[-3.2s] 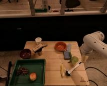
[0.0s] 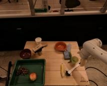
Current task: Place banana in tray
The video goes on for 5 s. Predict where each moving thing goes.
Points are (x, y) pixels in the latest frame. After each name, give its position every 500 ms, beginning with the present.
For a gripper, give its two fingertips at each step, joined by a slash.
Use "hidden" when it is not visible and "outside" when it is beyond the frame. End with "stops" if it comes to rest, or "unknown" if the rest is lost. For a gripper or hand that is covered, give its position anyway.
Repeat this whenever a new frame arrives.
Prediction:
yellow banana: (62, 70) (62, 70) (62, 70) (62, 70) (62, 70) (62, 70) (62, 70) (62, 70) (62, 70) (61, 69) (60, 69)
robot's right gripper: (82, 66)/(78, 54) (82, 67)/(79, 55) (83, 68)/(79, 56) (81, 69)/(75, 57) (76, 70)/(68, 59) (73, 71)/(65, 60) (70, 70)/(62, 61) (68, 70)/(60, 61) (67, 70)/(59, 61) (66, 70)/(57, 62) (64, 70)/(58, 65)

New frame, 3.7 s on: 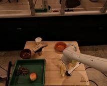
yellow banana: (62, 70) (61, 70) (61, 69) (60, 69) (59, 67) (59, 65) (58, 63) (58, 63) (57, 63) (56, 63) (56, 64)
robot's right gripper: (67, 70)/(59, 61) (66, 70)/(58, 61) (65, 71)/(57, 62) (63, 70)/(59, 66) (61, 66)/(61, 66) (61, 64)/(61, 63) (61, 61)/(61, 61) (62, 61)/(61, 60) (62, 60)/(61, 59) stops

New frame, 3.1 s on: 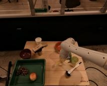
yellow banana: (58, 63) (58, 63) (57, 63) (56, 63) (55, 64) (55, 64) (54, 64) (53, 64) (52, 64) (52, 65) (51, 65)
robot's right gripper: (62, 61)/(61, 60) (62, 60)/(61, 59) (62, 60)/(61, 59) (62, 60)/(61, 58) (62, 59)/(61, 59) (61, 60)/(60, 59) (60, 60)/(59, 59) (59, 61)/(58, 60) (57, 62)/(57, 61) (56, 63)/(55, 62) (53, 63)/(52, 63)

